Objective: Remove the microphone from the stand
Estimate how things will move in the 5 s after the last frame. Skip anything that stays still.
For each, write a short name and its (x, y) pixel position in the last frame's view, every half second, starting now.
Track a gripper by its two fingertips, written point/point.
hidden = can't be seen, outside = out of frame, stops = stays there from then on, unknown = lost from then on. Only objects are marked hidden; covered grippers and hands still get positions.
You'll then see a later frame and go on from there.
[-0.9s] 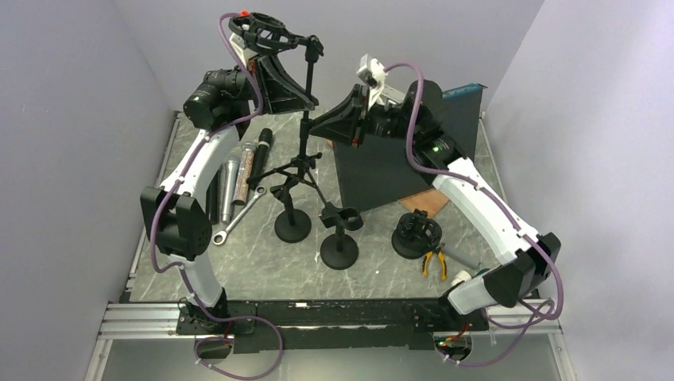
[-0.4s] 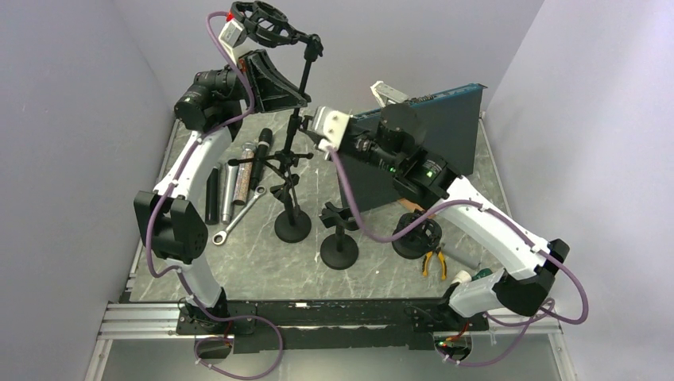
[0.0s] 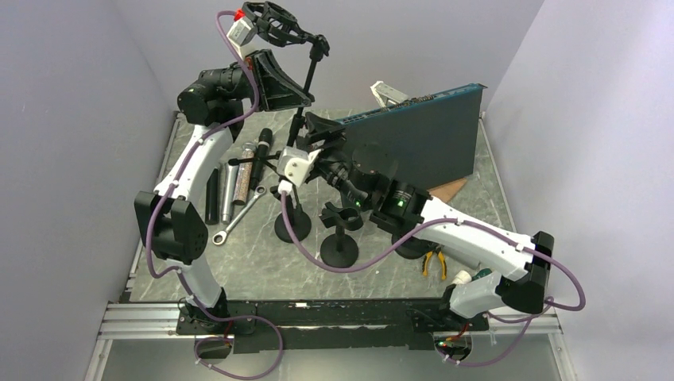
black tripod microphone stand with shock mount: (296, 105) (297, 104) (297, 104) (297, 104) (297, 104) (295, 103) (293, 101) (274, 88) (266, 86) (276, 103) (291, 125)
robot's left gripper: (313, 102)/(313, 102) (315, 96)/(315, 97) (315, 96)/(315, 97) (314, 97)/(314, 97) (315, 97)/(315, 97) (315, 97)/(315, 97) (311, 95)/(311, 95) (296, 80)/(296, 81) (273, 64)/(274, 64) (280, 82)/(280, 82) (303, 115)/(303, 116)
robot's right gripper: (297, 135)/(306, 114) (326, 130)/(355, 97) (316, 122)/(321, 109) (313, 117)/(311, 114) (307, 120)/(306, 117) (306, 120)/(306, 117) (294, 130)/(302, 99) (343, 111)/(371, 79) (358, 113)/(389, 86) (364, 121)/(394, 95) (363, 126)/(393, 100)

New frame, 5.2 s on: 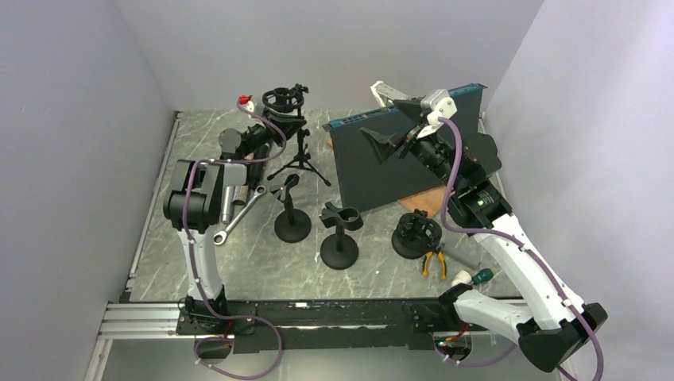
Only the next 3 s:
black tripod microphone stand with shock mount: (296, 133) (300, 147) (312, 160) stops
robot's left gripper: (306, 120)/(307, 120) (303, 133)/(309, 140) (287, 139)/(302, 150) (263, 138)/(281, 141) (239, 110)/(267, 122) (224, 89)/(256, 106) (228, 89)/(258, 103)
robot's right gripper: (363, 126)/(393, 101) (362, 128)/(391, 102) (360, 131)/(389, 106) (373, 123)/(406, 108) (434, 119)/(474, 123) (467, 118)/(509, 130) (482, 122)/(525, 135)

